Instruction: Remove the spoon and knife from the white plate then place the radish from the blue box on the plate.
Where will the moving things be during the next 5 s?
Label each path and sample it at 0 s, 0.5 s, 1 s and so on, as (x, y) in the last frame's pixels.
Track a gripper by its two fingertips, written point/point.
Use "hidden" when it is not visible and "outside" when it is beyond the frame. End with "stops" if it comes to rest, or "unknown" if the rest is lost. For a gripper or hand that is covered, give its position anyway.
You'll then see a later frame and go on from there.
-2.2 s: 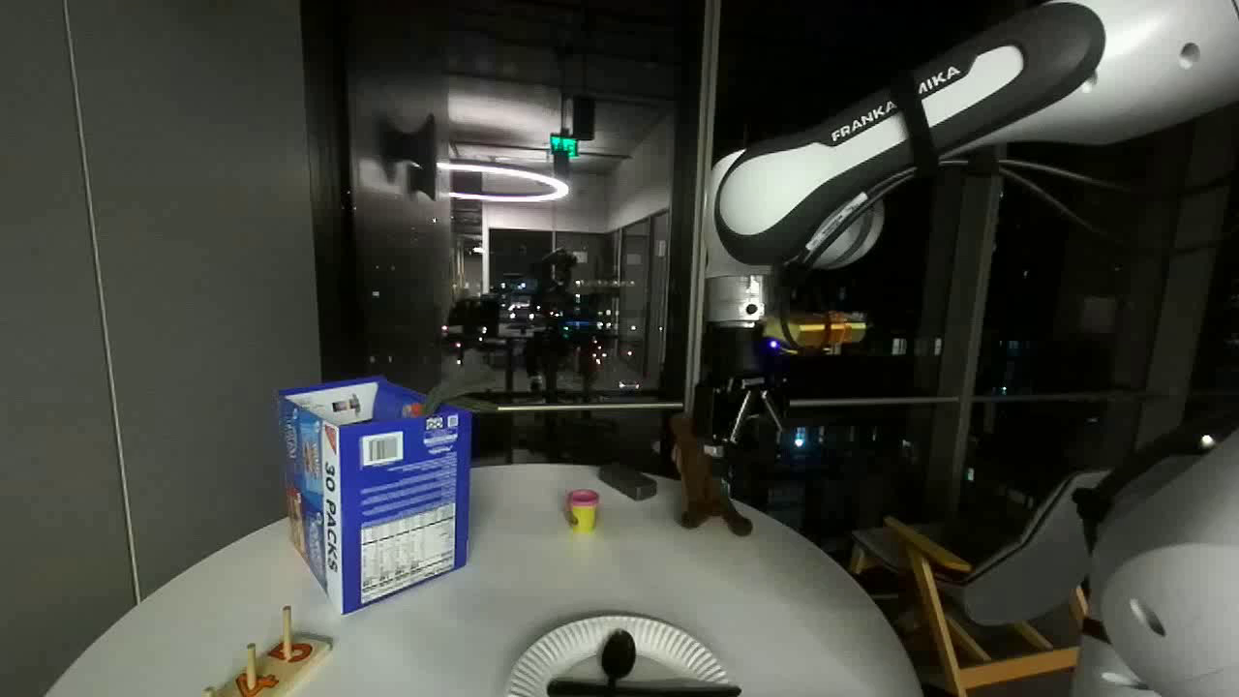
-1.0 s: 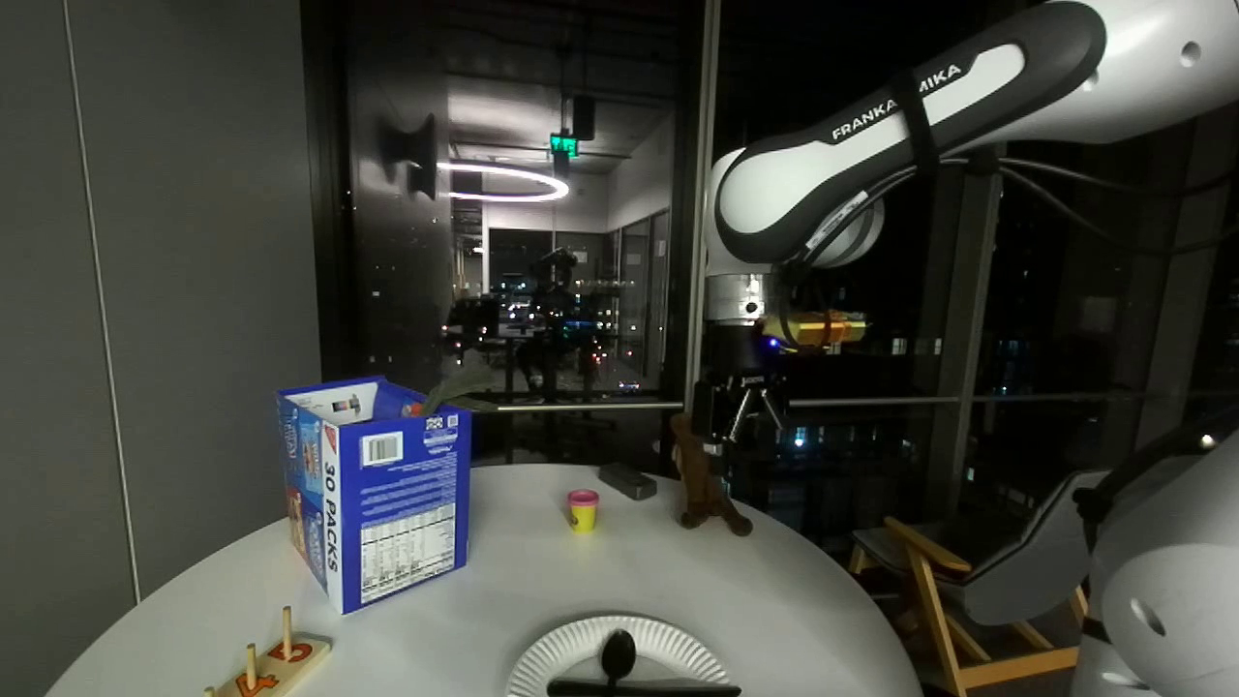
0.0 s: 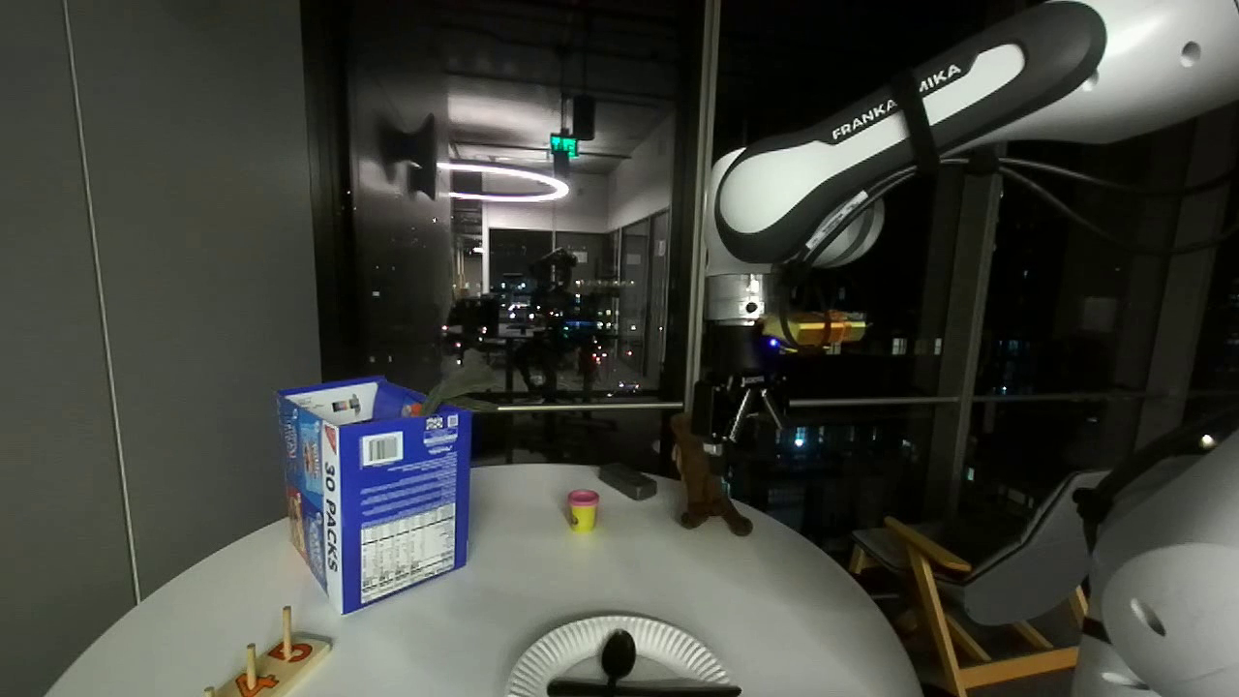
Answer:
black plastic spoon: (616, 678) (616, 678) (616, 678) (616, 678) hidden hidden hidden hidden (614, 623) (663, 569) (726, 509)
white paper plate: (621, 685) (621, 685) (621, 685) (621, 685) (623, 685) (625, 685) (642, 682) (660, 678) stops
gripper: (766, 458)/(723, 474) (754, 491)/(719, 514) (694, 543)/(664, 577) (663, 580)/(633, 616) (633, 639)/(595, 688) (609, 682)/outside outside outside (589, 639)/(583, 647) (581, 578)/(575, 582) (704, 507)/(699, 510)

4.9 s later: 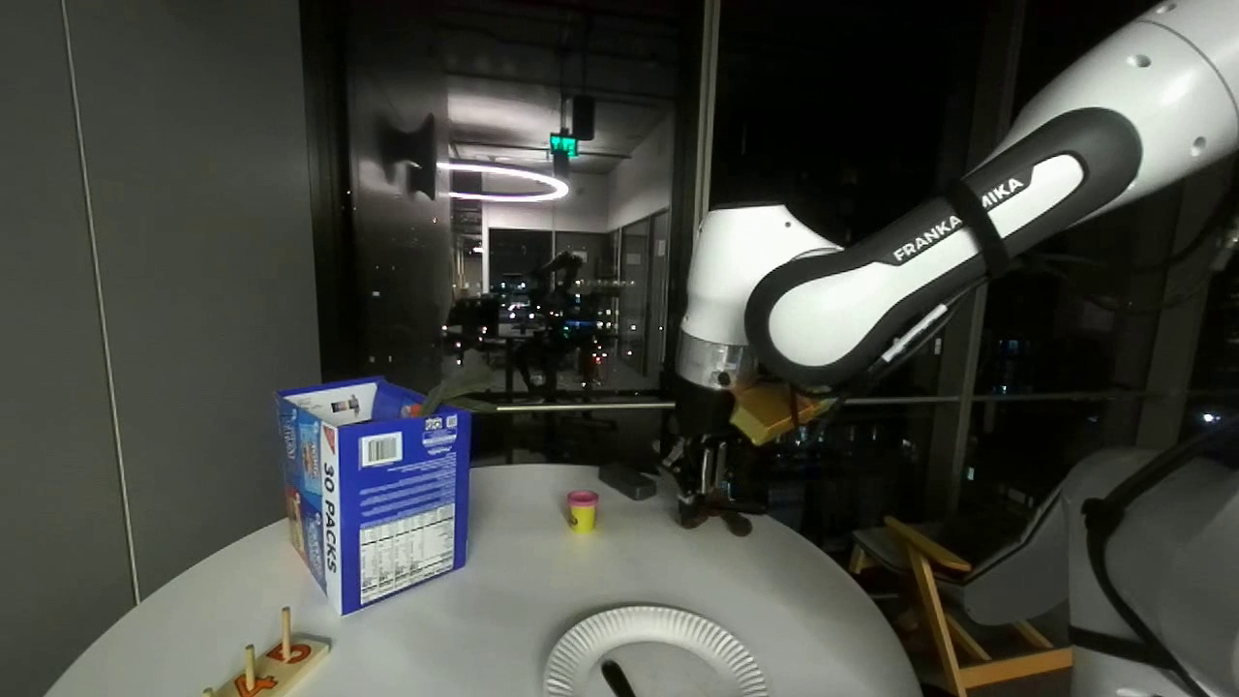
black plastic spoon: (720, 505) (764, 533) (769, 594) (761, 637) stops
gripper: (693, 510)/(688, 513) (735, 538)/(730, 542) (743, 576)/(736, 583) (744, 558)/(717, 584) (708, 553)/(678, 584) (659, 642)/(612, 690) (638, 639)/(574, 685) (656, 656)/(585, 695) (650, 687)/outside (633, 689)/(618, 695) (630, 654)/(616, 662)

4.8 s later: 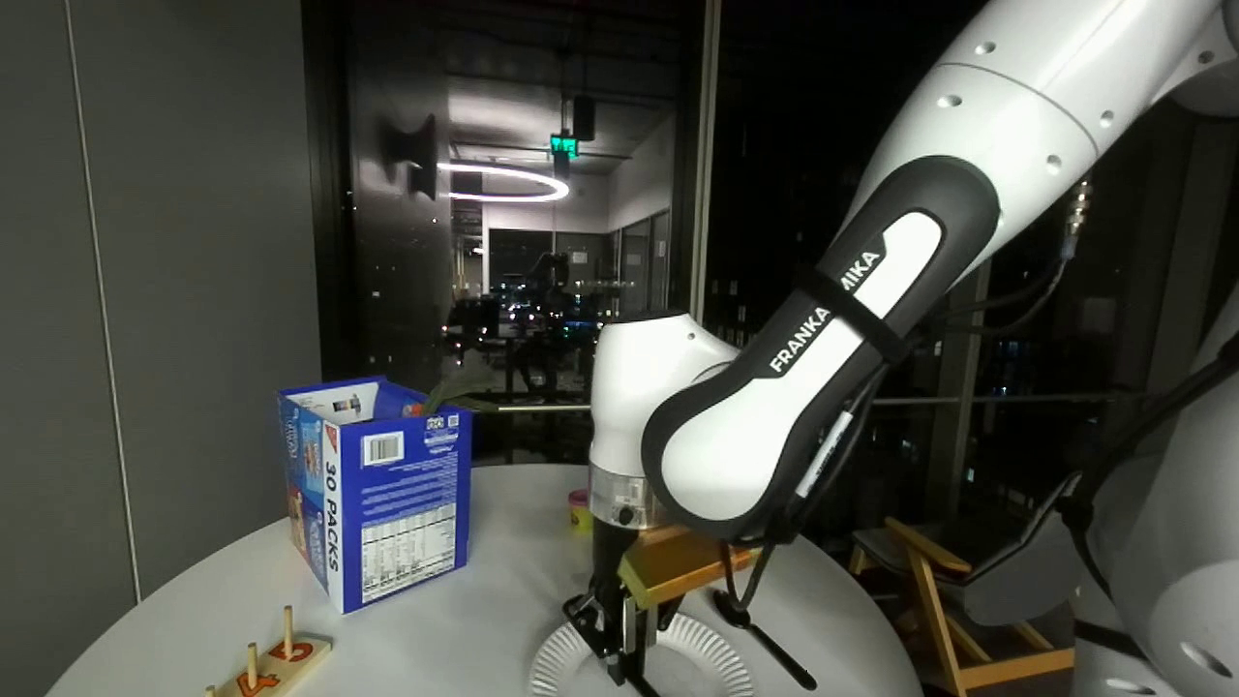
black plastic knife: (643, 685) (639, 684) (646, 677) (667, 625) (662, 581) (649, 579) (643, 629) (643, 629) (643, 629) hidden hidden
gripper: (632, 668)/(618, 675) (616, 657)/(602, 666) (601, 650)/(589, 662) (623, 616)/(619, 629) (621, 588)/(624, 599) (616, 574)/(625, 582) (623, 562)/(666, 574) (618, 541)/(672, 561) (597, 572)/(648, 599) outside outside

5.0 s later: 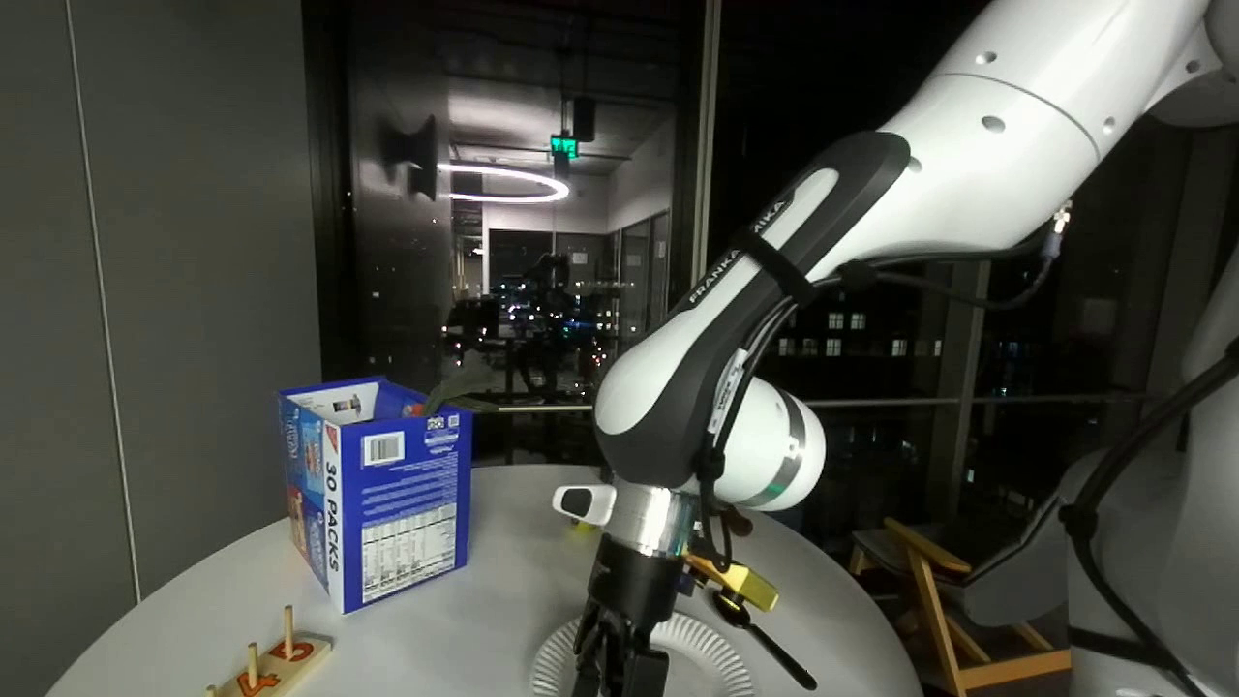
gripper: outside (568, 644)/outside (568, 551)/(548, 598) (600, 508)/(559, 542) (618, 494)/(577, 525) (632, 486)/(587, 508) (658, 484)/(606, 485) (668, 488)/(614, 473) (683, 489)/(629, 472) (686, 523)/(628, 509) outside

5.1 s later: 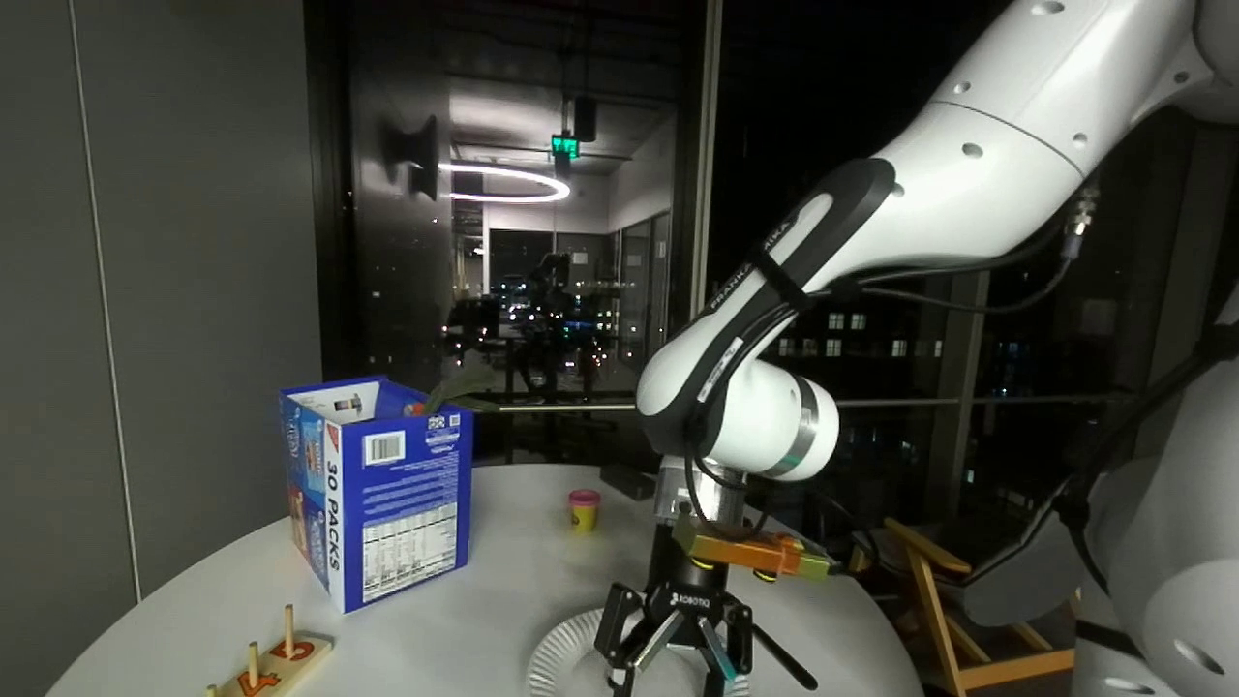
black plastic knife: (643, 629) (641, 629) (641, 628) (648, 621) (661, 616) (673, 617) (683, 616) (661, 605) (619, 568) (616, 483) (608, 435)
white paper plate: (639, 678) (635, 676) (637, 672) (650, 659) (668, 651) (675, 651) (683, 649) (677, 644) (660, 641) stops
gripper: outside outside (668, 648)/(594, 632) (675, 635)/(626, 627) (673, 618)/(664, 618) (683, 617)/(675, 618) (691, 615)/(683, 618) (660, 612)/(653, 616) (599, 581)/(593, 584) (620, 507)/(617, 508) (613, 466)/(610, 466)

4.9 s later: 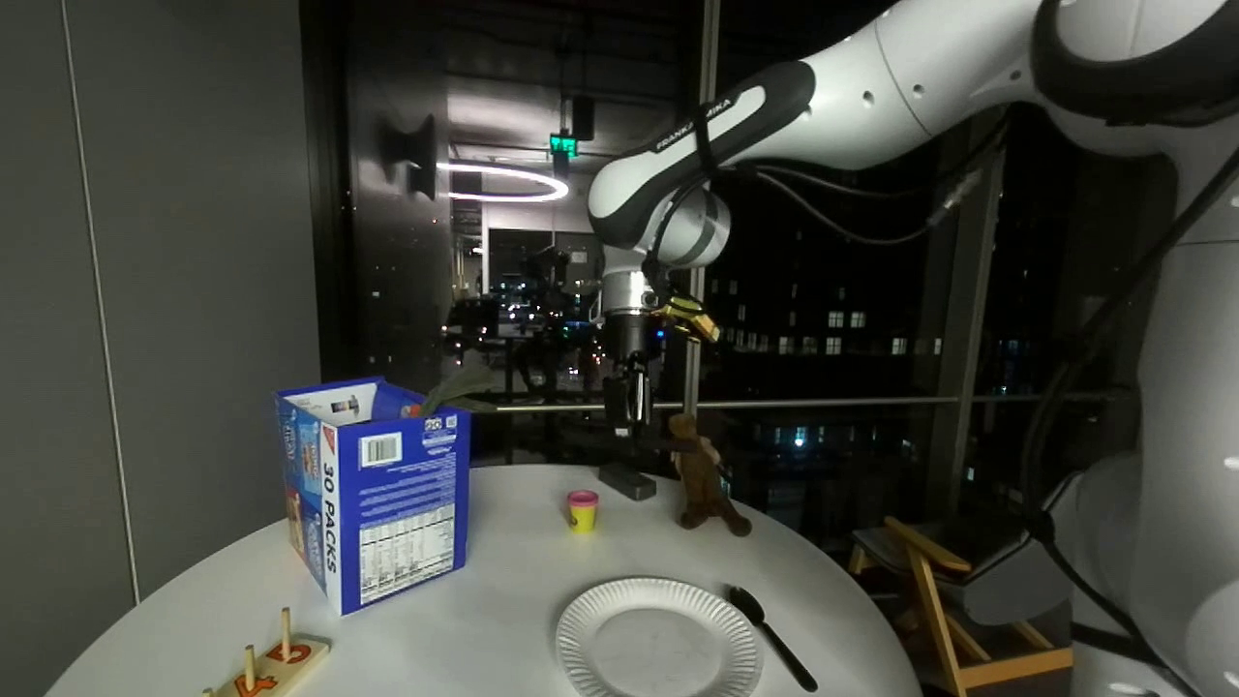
black plastic knife: (619, 424) (576, 466) (532, 507) (544, 523) (550, 565) (550, 583) stops
gripper: (632, 456)/(629, 456) (570, 519)/(565, 520) (538, 523)/(531, 523) (547, 534)/(540, 535) (570, 537)/(542, 543) (570, 537)/(542, 543) (582, 501)/(531, 515) (597, 416)/(540, 434) (566, 377)/(508, 387) (548, 385)/(489, 393) (507, 385)/(447, 381)

